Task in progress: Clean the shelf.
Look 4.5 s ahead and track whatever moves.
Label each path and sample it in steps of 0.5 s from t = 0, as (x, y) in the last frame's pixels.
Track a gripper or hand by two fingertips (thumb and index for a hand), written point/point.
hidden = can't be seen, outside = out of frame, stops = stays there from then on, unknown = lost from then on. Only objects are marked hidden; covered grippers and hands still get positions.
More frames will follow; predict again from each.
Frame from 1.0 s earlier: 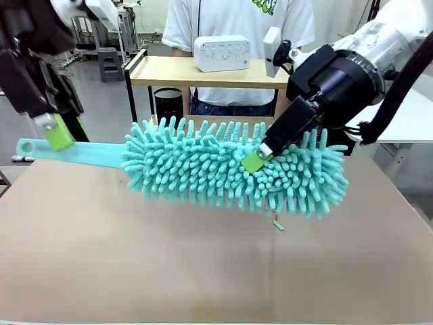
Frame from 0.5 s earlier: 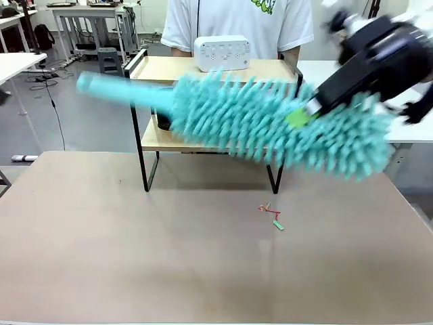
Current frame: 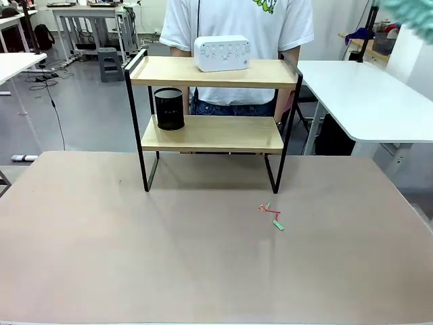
turquoise microfiber duster: (411, 14) (402, 100) (393, 137) (393, 136) (392, 133) (392, 128) (341, 67) (298, 39) (267, 40) (242, 41)
hand on the left: (191, 146)/(188, 154) (191, 146)/(188, 154) (192, 146)/(189, 154) (196, 146)/(193, 154) (201, 146)/(198, 154) (207, 146)/(204, 154) (202, 146)/(200, 154) outside outside outside
hand on the right: outside (279, 137)/(279, 146) (320, 129)/(312, 138) (364, 110)/(350, 116) (363, 108)/(351, 111) (364, 104)/(352, 107) (321, 90)/(316, 98) (284, 84)/(281, 93) (258, 84)/(253, 92) (237, 84)/(231, 91)
robot's left gripper: outside (7, 48)/(5, 80) outside outside outside outside (1, 49)/(2, 82) (86, 91)/(90, 125) (84, 89)/(88, 123) (83, 88)/(87, 122)
robot's right gripper: outside outside (378, 145)/(376, 139) (389, 140)/(388, 134) (389, 143)/(387, 132) (391, 143)/(387, 121) (385, 127)/(383, 90) (318, 128)/(321, 87) (321, 127)/(324, 85) (322, 126)/(325, 85)

